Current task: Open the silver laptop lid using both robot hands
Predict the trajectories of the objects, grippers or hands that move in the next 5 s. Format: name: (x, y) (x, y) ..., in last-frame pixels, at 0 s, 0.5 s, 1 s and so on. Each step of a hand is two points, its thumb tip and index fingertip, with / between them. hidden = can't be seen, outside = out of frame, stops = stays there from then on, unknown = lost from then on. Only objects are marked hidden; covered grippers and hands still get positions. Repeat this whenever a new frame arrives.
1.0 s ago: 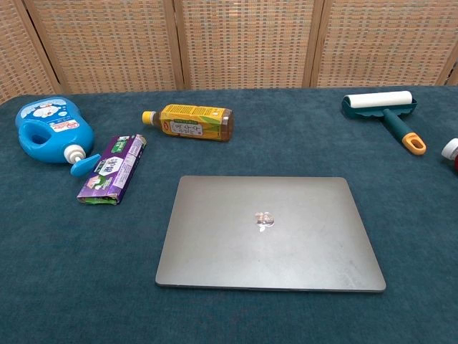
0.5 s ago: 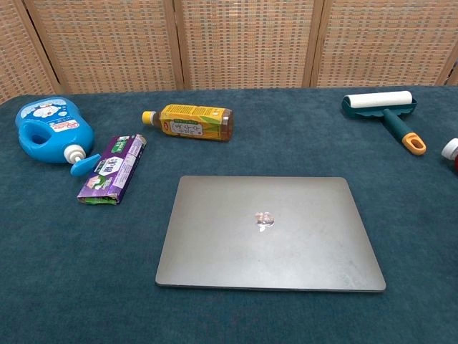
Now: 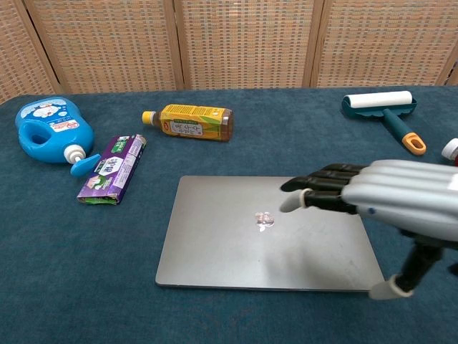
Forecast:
silver laptop: (267, 231) (267, 231) (267, 231) (267, 229) (267, 216) (268, 194) (273, 184) (273, 183) (269, 178) (270, 174) (268, 174)
left robot hand: outside outside outside outside outside outside outside outside (0, 150)/(47, 91) (64, 161)/(124, 152) (111, 174)/(162, 173)
right robot hand: (371, 293)/(282, 209) (274, 303)/(203, 239) (266, 295)/(205, 243) (261, 289)/(207, 245) (260, 256)/(211, 215) (265, 191)/(217, 140) (275, 169)/(239, 131) (276, 158)/(255, 147) (268, 146)/(251, 138) (270, 140)/(254, 133) (268, 140)/(253, 133)

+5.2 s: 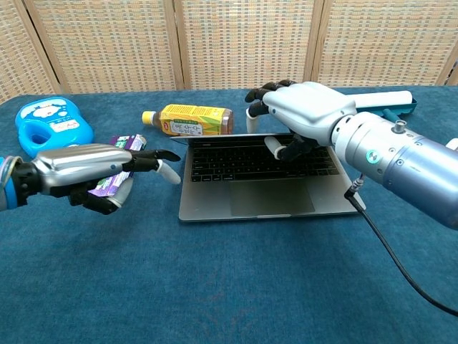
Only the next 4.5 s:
silver laptop: (268, 174) (266, 171) (263, 164) (264, 151) (268, 137) (269, 132) (269, 132) (266, 133) stops
left robot hand: (130, 180)/(177, 181) (160, 196)/(200, 205) (169, 201)/(206, 211) (173, 200)/(209, 211) (177, 200)/(212, 210) (178, 200)/(213, 210) (177, 201)/(213, 210) (164, 196)/(203, 199) (91, 193)/(142, 141) outside
right robot hand: (268, 140)/(252, 133) (266, 135)/(250, 128) (262, 122)/(246, 114) (273, 94)/(258, 83) (301, 59)/(288, 48) (321, 52)/(309, 41) (327, 49)/(315, 36) (343, 35)/(332, 13) outside outside

